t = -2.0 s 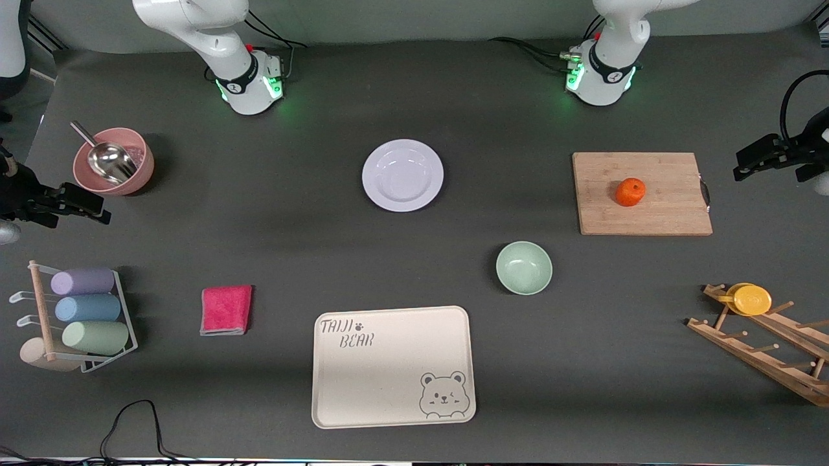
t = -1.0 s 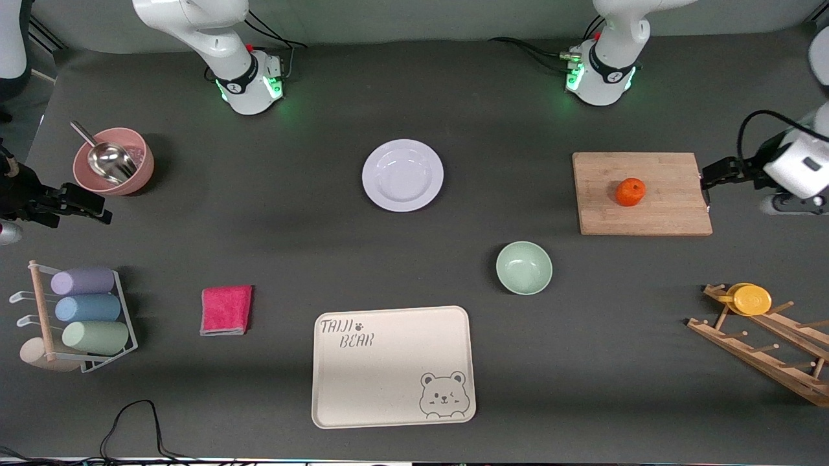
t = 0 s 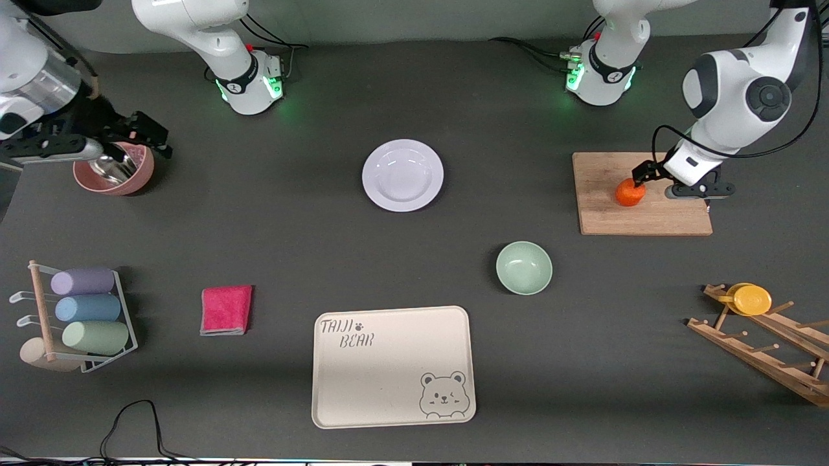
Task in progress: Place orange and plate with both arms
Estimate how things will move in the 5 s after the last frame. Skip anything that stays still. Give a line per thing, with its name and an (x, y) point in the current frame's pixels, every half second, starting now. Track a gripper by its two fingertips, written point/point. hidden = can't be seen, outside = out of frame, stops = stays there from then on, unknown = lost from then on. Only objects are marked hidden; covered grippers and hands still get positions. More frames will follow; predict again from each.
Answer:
orange: (630, 192) (630, 192) (631, 192) (632, 192) (618, 188) (604, 184) (550, 166) (476, 141) (428, 142) (413, 156) (405, 167)
robot's left gripper: (638, 184)/(674, 183) (622, 186)/(656, 187) (620, 186)/(650, 187) (625, 188)/(647, 188) (633, 188)/(657, 188) (601, 181)/(627, 180) (539, 163)/(566, 159) (460, 136)/(485, 131) (409, 130)/(433, 127) (401, 154)/(423, 150) (392, 162)/(413, 157)
robot's right gripper: (125, 159)/(169, 155) (175, 147)/(218, 143) (211, 138)/(253, 134) (223, 141)/(260, 138) (255, 154)/(278, 143) (286, 172)/(297, 157) (307, 177)/(311, 161) (314, 177)/(315, 160) stops

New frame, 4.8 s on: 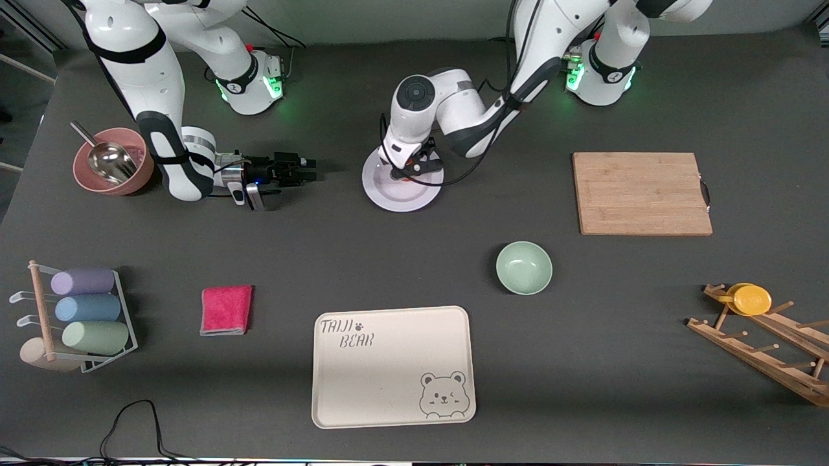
orange: (405, 167) hidden hidden hidden hidden (403, 171) (403, 171) (404, 172) (408, 176) (404, 195) (394, 224)
pale lavender plate: (403, 175) (403, 175) (403, 175) (403, 175) (403, 175) (403, 175) (403, 175) (404, 175) (406, 180) (402, 198) (391, 228)
robot's left gripper: (393, 164)/(414, 159) (393, 164)/(414, 159) (386, 169)/(416, 162) (397, 189)/(430, 179) (449, 215)/(486, 201) (539, 223)/(580, 206) (644, 234)/(690, 219) (731, 209)/(782, 199) (715, 191)/(768, 184) (705, 190)/(757, 184) (701, 193)/(752, 187)
robot's right gripper: (317, 175)/(316, 164) (318, 174)/(318, 167) (318, 174)/(318, 168) (317, 177)/(317, 172) (326, 187)/(327, 181) (350, 189)/(351, 184) (366, 189)/(368, 183) (372, 186)/(373, 183) (374, 188)/(374, 187) (370, 187)/(370, 187) (348, 209)/(348, 209)

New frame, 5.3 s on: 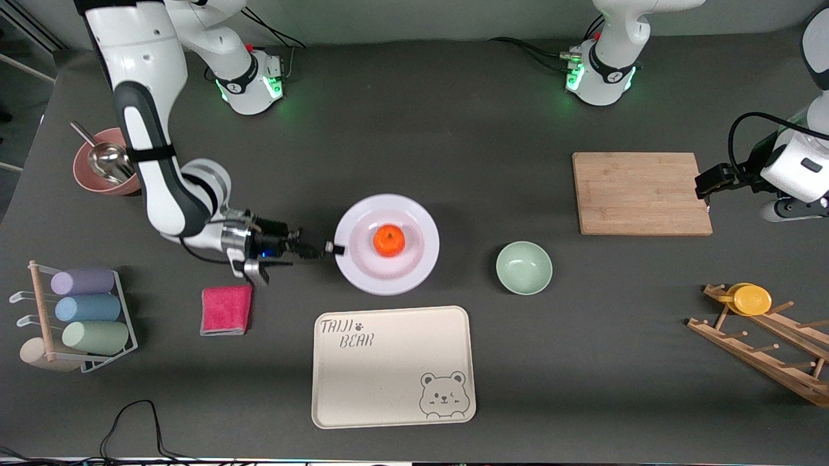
orange: (389, 239) (395, 318) (396, 343) stops
pale lavender plate: (386, 243) (392, 322) (393, 348) stops
robot's right gripper: (346, 249)/(346, 249) (348, 331)/(348, 331) (351, 359)/(351, 359) (357, 353)/(357, 353) (360, 350)/(361, 349) (360, 351)/(361, 349) (358, 351)/(360, 348) (354, 353)/(357, 349) (339, 354)/(346, 349) (282, 359)/(300, 346) (159, 323)/(193, 311)

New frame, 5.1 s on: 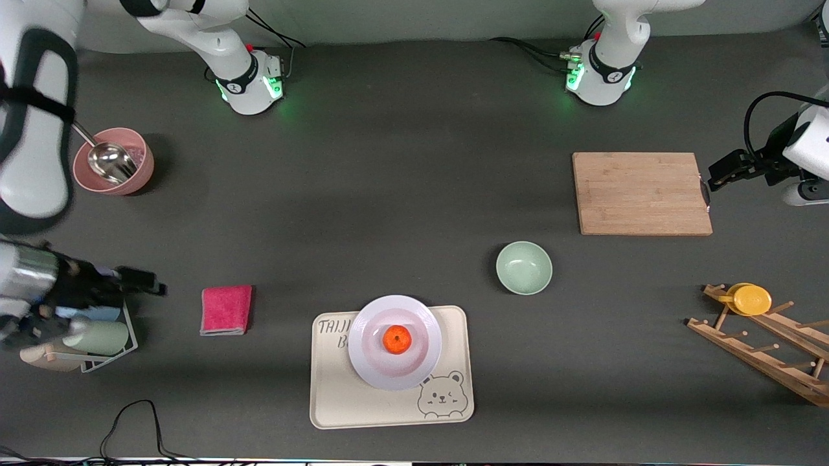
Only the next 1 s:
robot's right gripper: (128, 304)/(165, 292) (65, 221)/(114, 213) (53, 210)/(103, 206)

